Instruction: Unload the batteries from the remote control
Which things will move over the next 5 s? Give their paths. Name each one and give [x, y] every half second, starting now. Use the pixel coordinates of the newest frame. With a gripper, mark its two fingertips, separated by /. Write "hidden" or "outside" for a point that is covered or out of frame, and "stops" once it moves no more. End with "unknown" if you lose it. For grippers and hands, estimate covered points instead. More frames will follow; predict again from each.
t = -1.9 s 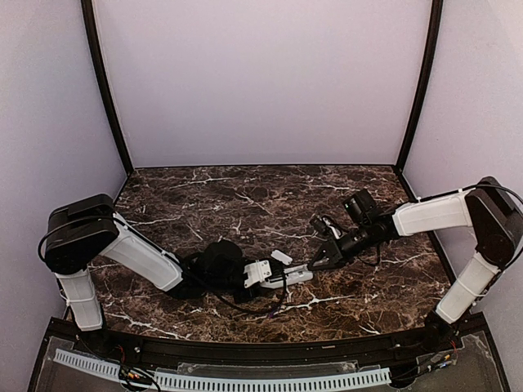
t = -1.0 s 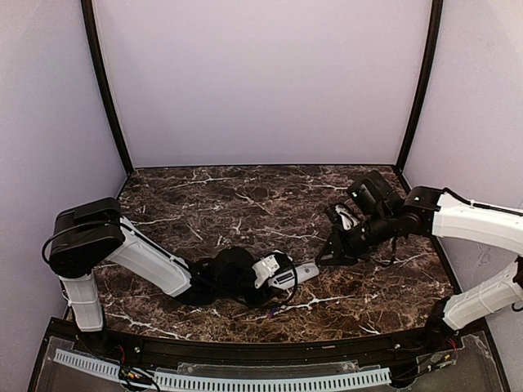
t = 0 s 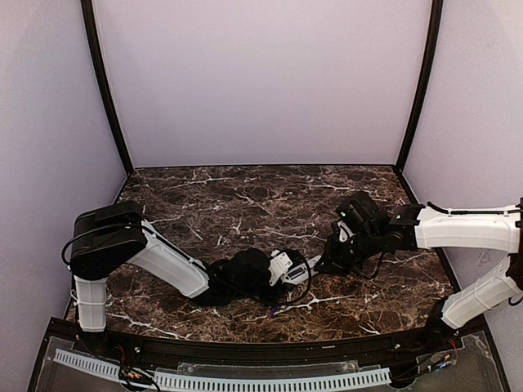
white remote control: [302, 270] [302, 270] [303, 270] [304, 270] [304, 270] [304, 269] [303, 270] [304, 271] [306, 273] [313, 277] [308, 267]
clear-handled screwdriver: [319, 265] [319, 268] [319, 271] [319, 273] [320, 274] [320, 273] [318, 270] [316, 268] [314, 263] [313, 256] [320, 245]
robot's left gripper: [284, 273]/[293, 285] [285, 273]/[294, 286] [285, 274]/[294, 286] [285, 274]/[294, 287] [285, 274]/[294, 286] [285, 273]/[294, 286] [286, 273]/[295, 286] [287, 273]/[295, 286] [288, 274]/[296, 288] [294, 276]/[301, 291] [294, 278]/[300, 292]
robot's right gripper: [316, 268]/[319, 270] [315, 271]/[318, 272] [314, 276]/[317, 277] [314, 282]/[316, 284] [311, 283]/[313, 285] [311, 279]/[313, 281] [312, 278]/[315, 279] [312, 277]/[315, 277] [305, 270]/[308, 271] [306, 262]/[309, 263] [318, 254]/[321, 254]

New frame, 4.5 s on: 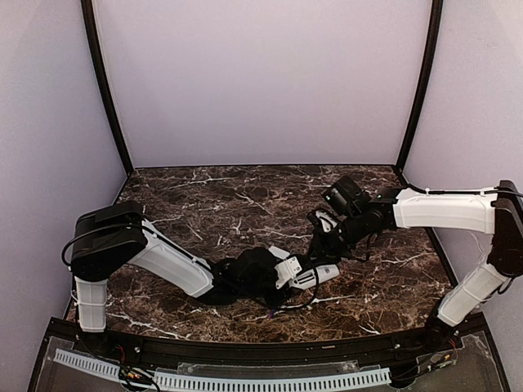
white remote control: [313, 277] [307, 266] [302, 256] [254, 233] [231, 233] [229, 241] stops
clear-handled screwdriver: [313, 256] [320, 244] [328, 233] [329, 225] [325, 227] [323, 227] [321, 216] [317, 196] [314, 176] [303, 166] [292, 167]
robot's left gripper: [294, 276]/[301, 291] [294, 278]/[300, 292] [282, 259]/[291, 274] [233, 240]/[247, 250] [211, 244]/[226, 249] [216, 251]/[232, 253] [213, 254]/[238, 257] [207, 245]/[240, 247] [213, 208]/[240, 207] [260, 175]/[267, 173] [282, 169]/[283, 167]
robot's right gripper: [306, 262]/[309, 263] [318, 254]/[321, 254] [330, 234]/[333, 234] [332, 223]/[335, 224] [327, 226]/[330, 226] [325, 227]/[328, 227] [326, 231]/[329, 231] [328, 227]/[331, 228] [319, 186]/[322, 186] [304, 165]/[305, 165] [294, 173]/[294, 173]

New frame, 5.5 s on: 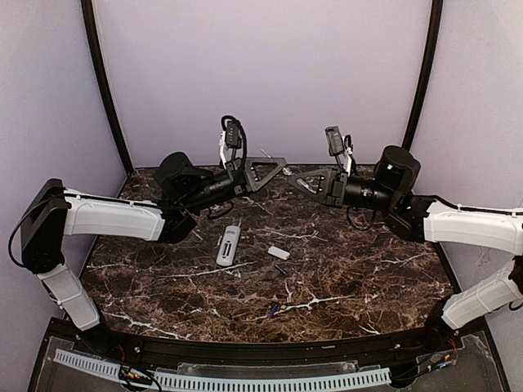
clear-handled screwdriver: [288, 171] [271, 189] [232, 222] [194, 230] [174, 244] [177, 259] [183, 265] stops
robot's left gripper: [283, 162]/[283, 162] [271, 177]/[271, 177] [232, 208]/[233, 208] [196, 209]/[197, 209] [174, 233]/[176, 233] [179, 252]/[181, 252] [180, 258]/[191, 259] [165, 239]/[194, 243] [127, 201]/[156, 202] [120, 202]/[146, 205] [119, 210]/[143, 212]
robot's right gripper: [289, 180]/[289, 180] [285, 197]/[290, 196] [292, 209]/[309, 205] [296, 213]/[316, 208] [303, 218]/[327, 213] [309, 222]/[334, 217] [314, 225]/[341, 220] [322, 215]/[352, 211] [344, 195]/[377, 190] [363, 192]/[394, 186] [384, 201]/[412, 201]

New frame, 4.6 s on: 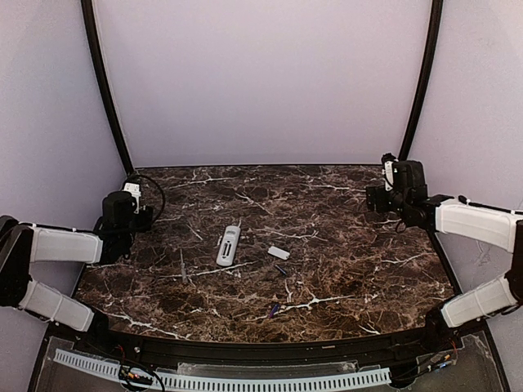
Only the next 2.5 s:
robot's right gripper: [369, 192]/[400, 188] [383, 204]/[411, 204] [380, 208]/[407, 203] [385, 211]/[412, 205] [389, 205]/[416, 201] [389, 205]/[416, 201]

